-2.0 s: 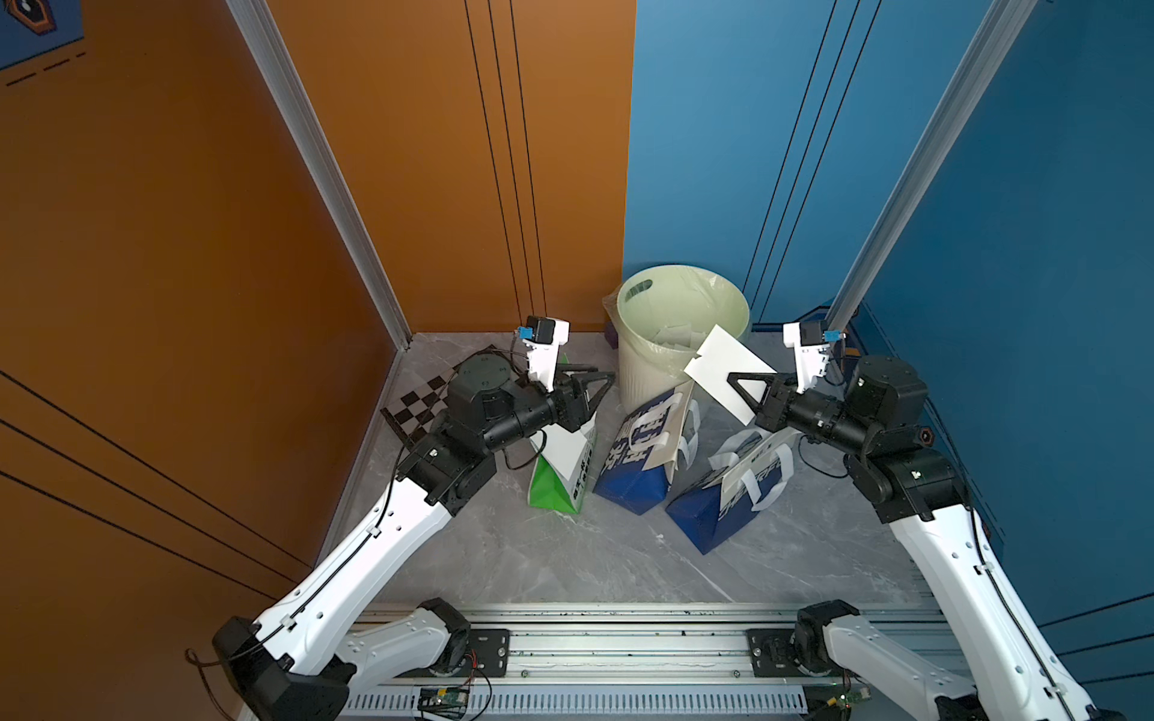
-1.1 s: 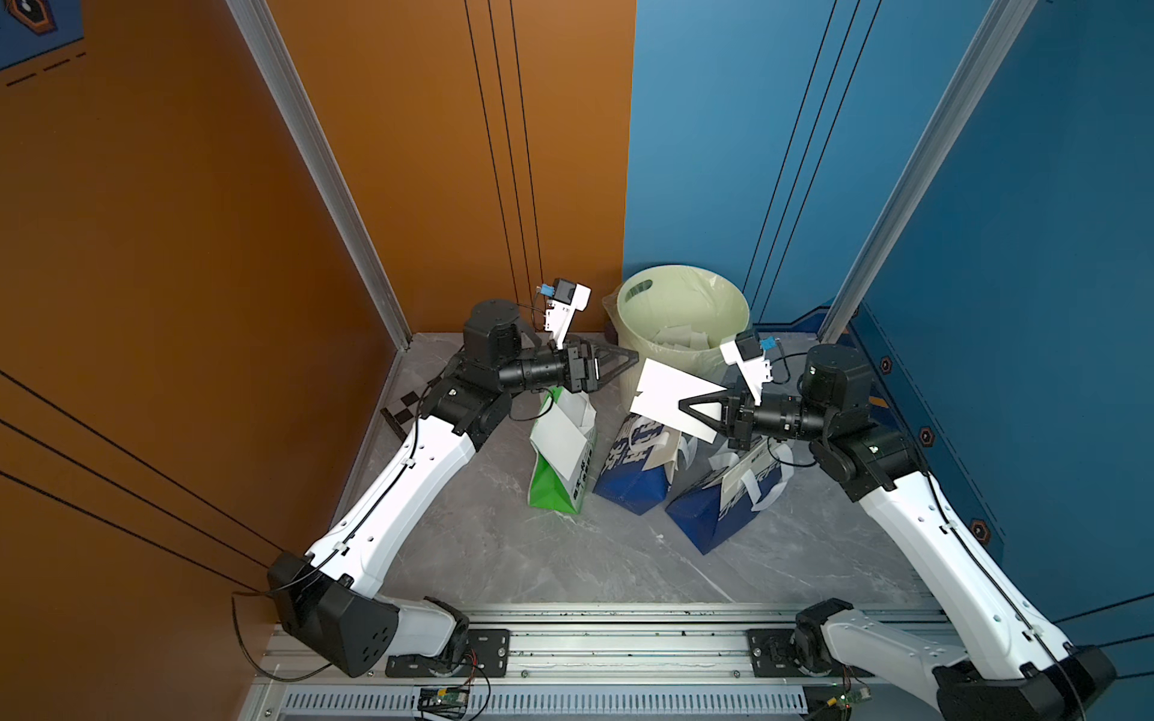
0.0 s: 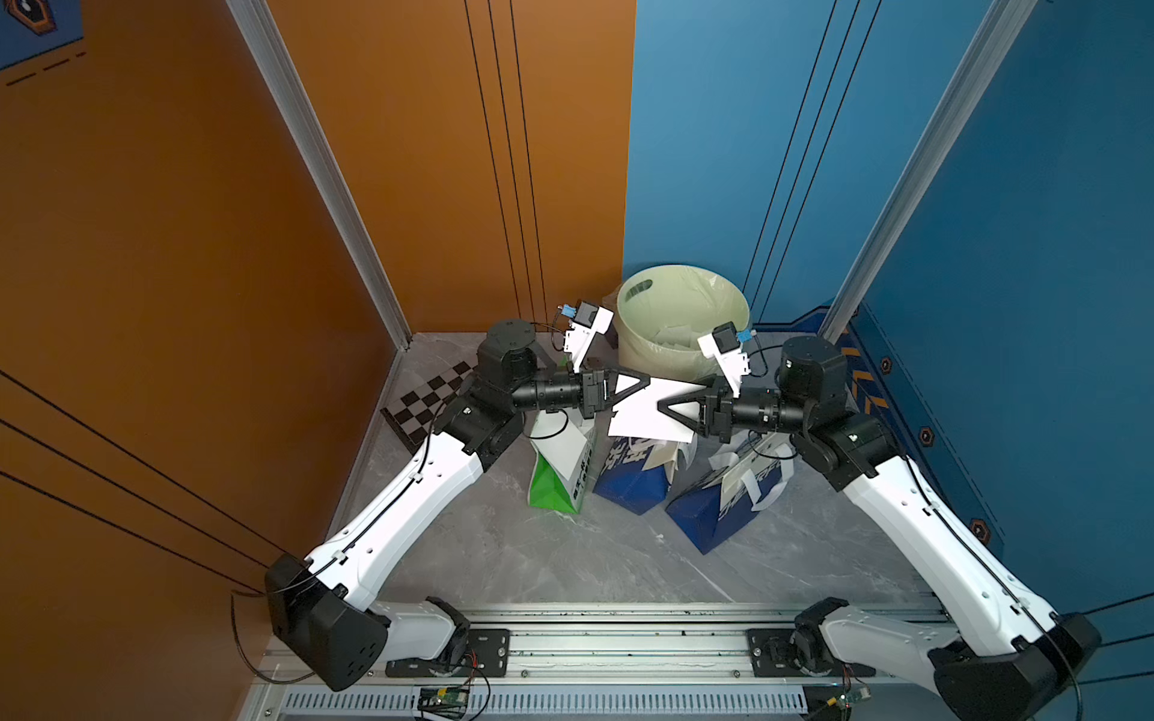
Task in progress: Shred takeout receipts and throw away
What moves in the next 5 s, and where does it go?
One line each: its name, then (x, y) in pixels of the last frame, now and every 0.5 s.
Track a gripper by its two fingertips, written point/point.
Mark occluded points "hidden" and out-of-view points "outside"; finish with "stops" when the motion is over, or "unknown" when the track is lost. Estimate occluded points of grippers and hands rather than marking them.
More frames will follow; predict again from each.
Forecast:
white paper receipt: (655, 409) (662, 415) (662, 419) (659, 430) (679, 423) (726, 399) (735, 395) (733, 395) (732, 395) (738, 397) (725, 384)
robot's left gripper: (649, 380)/(649, 381) (654, 386)/(654, 386) (651, 384)/(651, 384) (637, 369)/(638, 369) (627, 356)/(627, 356) (664, 299)/(665, 299) (660, 299)/(679, 308) (644, 285)/(675, 300) (664, 318)/(689, 333) (652, 314)/(682, 335) (655, 312)/(682, 323)
robot's right gripper: (659, 405)/(664, 395) (671, 393)/(674, 389) (673, 390)/(673, 389) (669, 425)/(669, 424) (690, 390)/(691, 389) (745, 378)/(746, 377) (750, 378)/(751, 378) (743, 378)/(744, 377) (748, 377)/(749, 376) stops

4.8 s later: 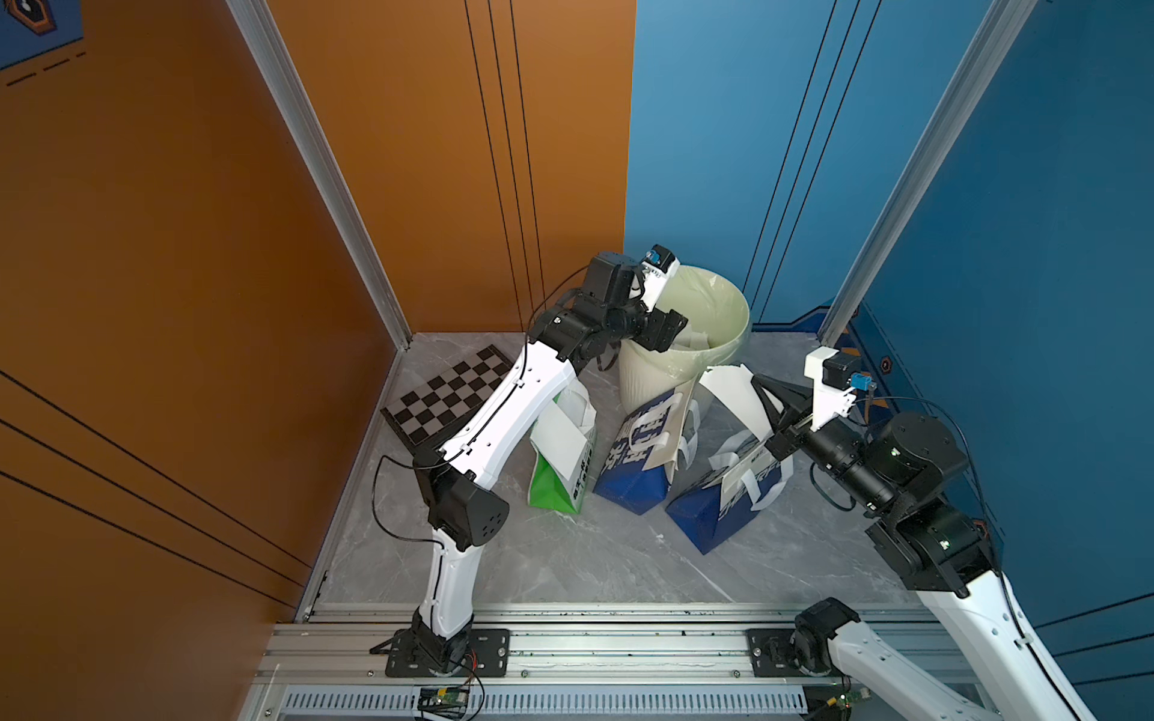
white paper receipt: (738, 397) (707, 366) (691, 342) (730, 351) (708, 375) (694, 384) (674, 402) (669, 420) (674, 427) (674, 422) (663, 442)
robot's left gripper: (653, 304)/(684, 322) (651, 307)/(681, 311) (650, 298)/(681, 300) (645, 306)/(675, 315) (652, 340)/(675, 354) (677, 353)/(681, 357) (671, 377)/(671, 377) (669, 396)/(669, 397) (673, 404)/(673, 404) (672, 393)/(672, 393) (635, 364)/(635, 364)
robot's right gripper: (754, 378)/(754, 378) (724, 346)/(725, 346) (712, 324)/(713, 324) (754, 334)/(755, 334) (725, 361)/(725, 360) (712, 360)/(713, 359) (701, 384)/(716, 370) (679, 412)/(693, 394) (676, 411)/(680, 405) (676, 404)/(677, 403) (663, 437)/(663, 435)

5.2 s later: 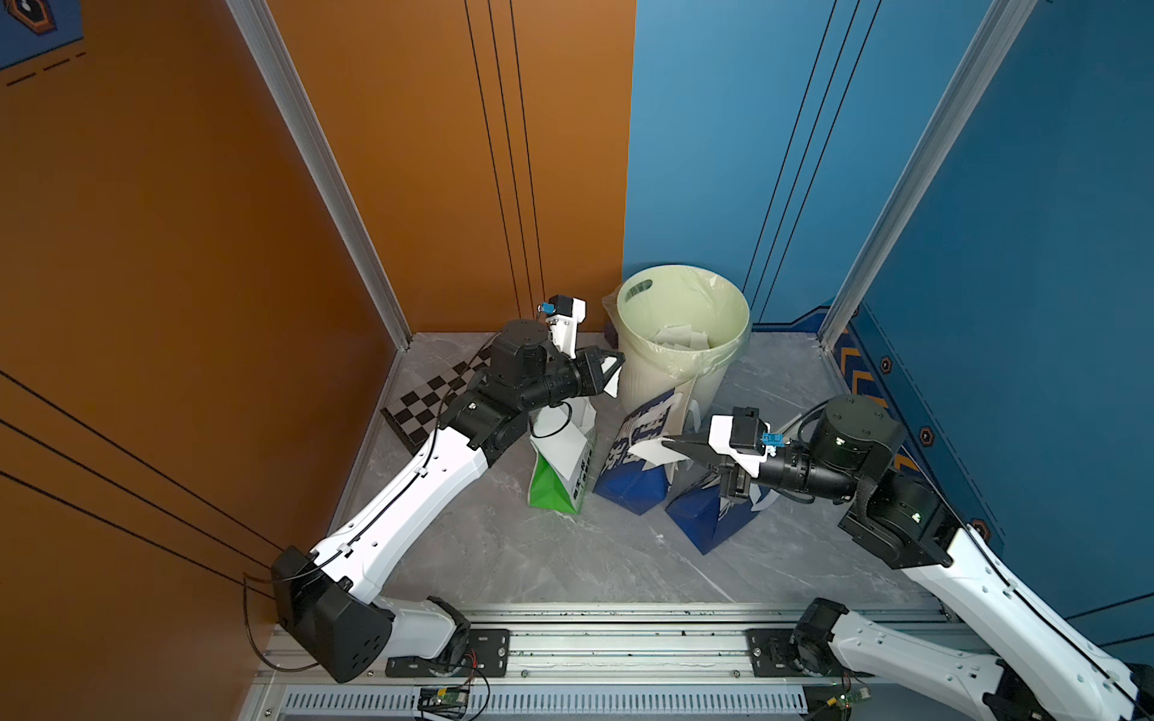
white paper receipt: (658, 451) (689, 355) (723, 371) (719, 386) (718, 389) (719, 392) (715, 389) (692, 388) (673, 390) (668, 405) (662, 432)
robot's left gripper: (624, 358)/(624, 358) (618, 328)/(618, 328) (664, 278)/(664, 278) (662, 295)/(679, 298) (646, 287)/(672, 295) (655, 308)/(677, 315) (646, 287)/(670, 299) (632, 339)/(653, 355) (663, 366)/(665, 368) (657, 391)/(657, 391) (661, 416)/(661, 416)
robot's right gripper: (663, 441)/(663, 440) (692, 337)/(693, 336) (734, 352)/(735, 351) (727, 369)/(728, 368) (726, 370)/(727, 370) (727, 374)/(728, 373) (728, 365)/(729, 365) (695, 368)/(695, 367) (684, 365)/(684, 364) (685, 391)/(701, 373) (667, 416)/(673, 405)

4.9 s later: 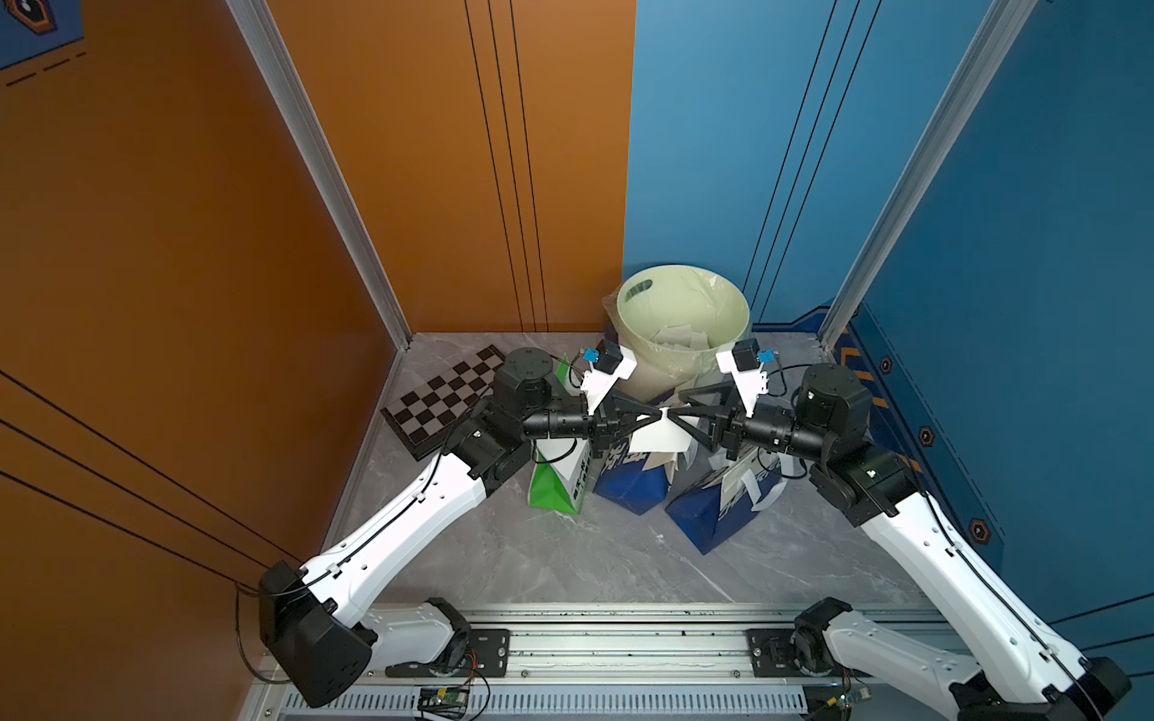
white paper receipt: (662, 431) (664, 434) (664, 458) (692, 333) (694, 323) hidden hidden hidden hidden hidden hidden
robot's left gripper: (660, 415)/(661, 416) (661, 410)/(661, 410) (636, 384)/(636, 384) (643, 302)/(643, 302) (655, 282)/(671, 286) (643, 286)/(676, 295) (638, 302)/(672, 322) (609, 290)/(646, 304) (511, 352)/(553, 365) (486, 436)/(523, 459) (518, 469)/(541, 495)
robot's right gripper: (669, 412)/(679, 396) (666, 416)/(666, 415) (647, 456)/(647, 454) (699, 313)/(701, 312) (698, 287)/(709, 287) (715, 300)/(732, 298) (719, 336)/(736, 332) (710, 345)/(728, 340) (666, 387)/(684, 374) (671, 391)/(690, 377) (691, 391)/(711, 378)

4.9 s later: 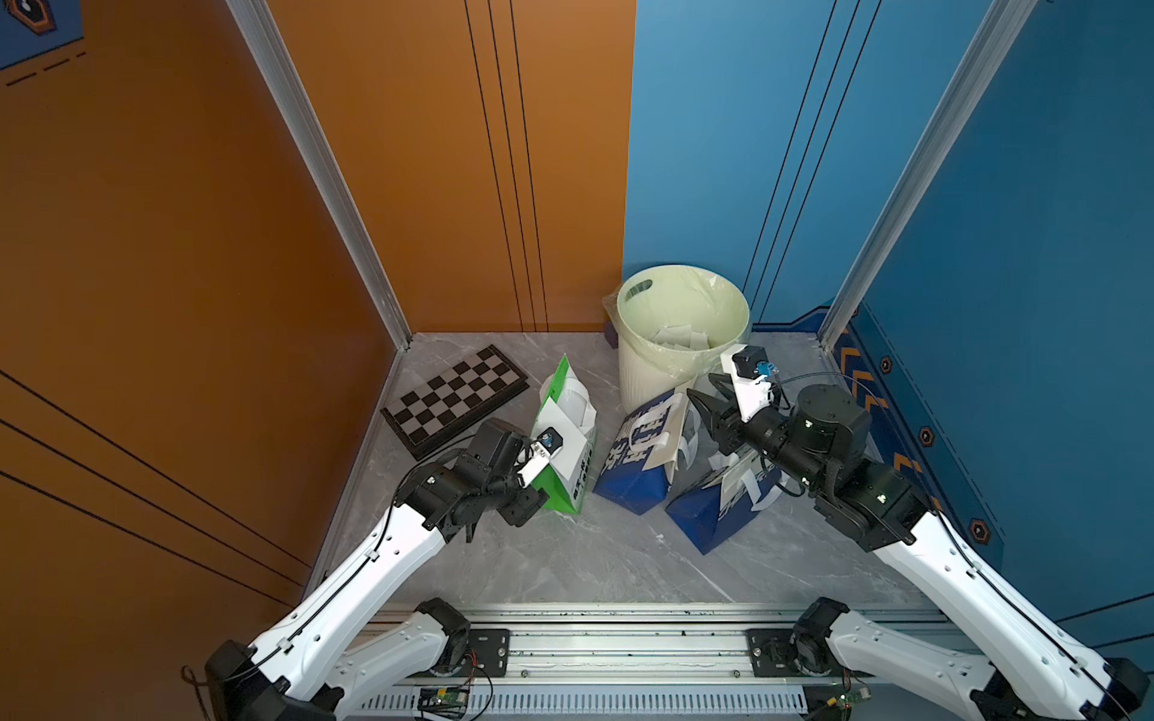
white paper receipt: (559, 438) (554, 437) (554, 434) (553, 429) (546, 423) (532, 416) (525, 408) (526, 412) (527, 416) (540, 404) (556, 405)
green and white takeout bag: (563, 445) (561, 441) (561, 438) (560, 435) (556, 426) (544, 418) (538, 424) (533, 432) (537, 436) stops
robot's left gripper: (517, 469)/(541, 496) (521, 460)/(541, 474) (523, 445)/(543, 456) (528, 431)/(541, 438) (538, 427)/(539, 427) (520, 418)/(520, 418) (517, 419)/(518, 419) (518, 424)/(518, 424) (518, 427)/(518, 427) (520, 431)/(520, 431) (531, 432)/(532, 432)
robot's right gripper: (689, 391)/(709, 378) (696, 395)/(716, 382) (694, 396)/(714, 383) (671, 409)/(688, 395) (602, 448)/(617, 422) (568, 465)/(584, 420) (545, 461)/(560, 413) (543, 445)/(560, 407) (554, 422)/(557, 416) (571, 398)/(571, 397) (585, 387)/(586, 386)

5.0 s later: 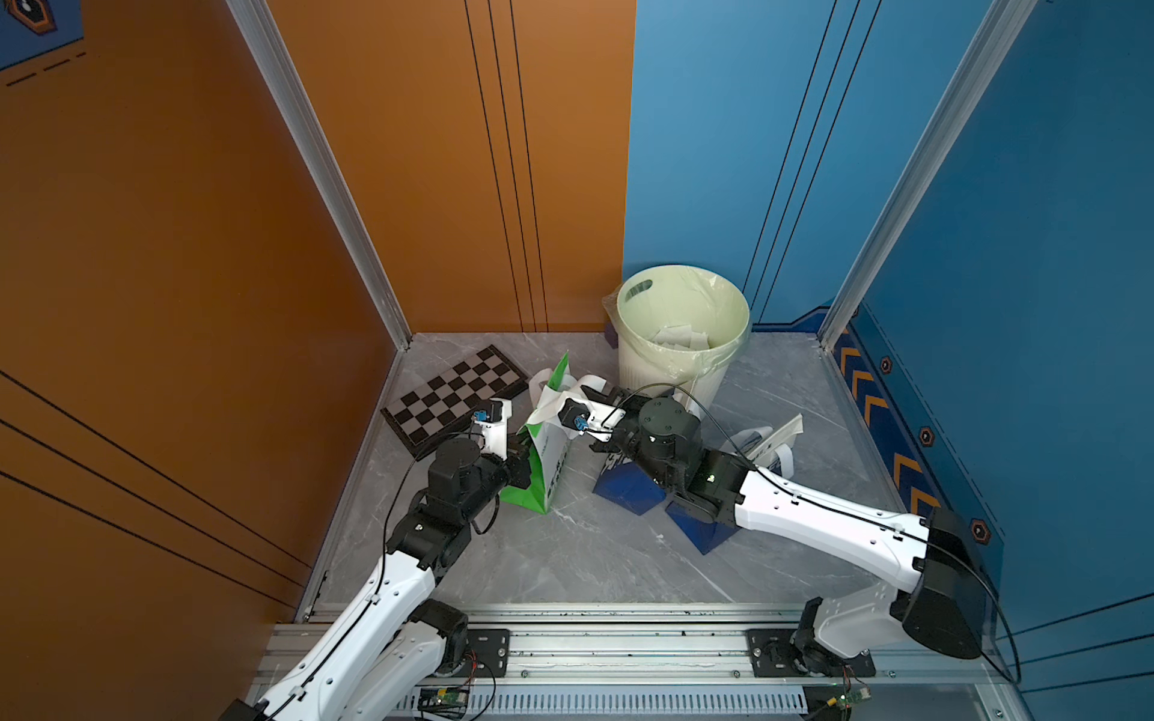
white paper receipt: (555, 406) (568, 404) (579, 374) (596, 346) (653, 355) (662, 367) (639, 395) (625, 415) (619, 412) (623, 404) (628, 407)
robot's left gripper: (531, 432)/(531, 432) (540, 431)/(540, 431) (536, 432)/(536, 432) (515, 446)/(542, 453) (480, 455)/(521, 473) (533, 370)/(568, 396) (601, 359)/(623, 401) (617, 379)/(623, 397) (617, 387)/(619, 393) (622, 385)/(622, 385) (635, 394)/(635, 394)
robot's right gripper: (585, 387)/(585, 386) (591, 383)/(592, 382) (598, 330)/(598, 329) (629, 360)/(630, 359) (667, 360)/(668, 359) (678, 382)/(679, 381) (655, 411)/(656, 410) (638, 425)/(639, 424) (637, 421)/(637, 420) (637, 423)/(647, 399) (645, 387)/(647, 380)

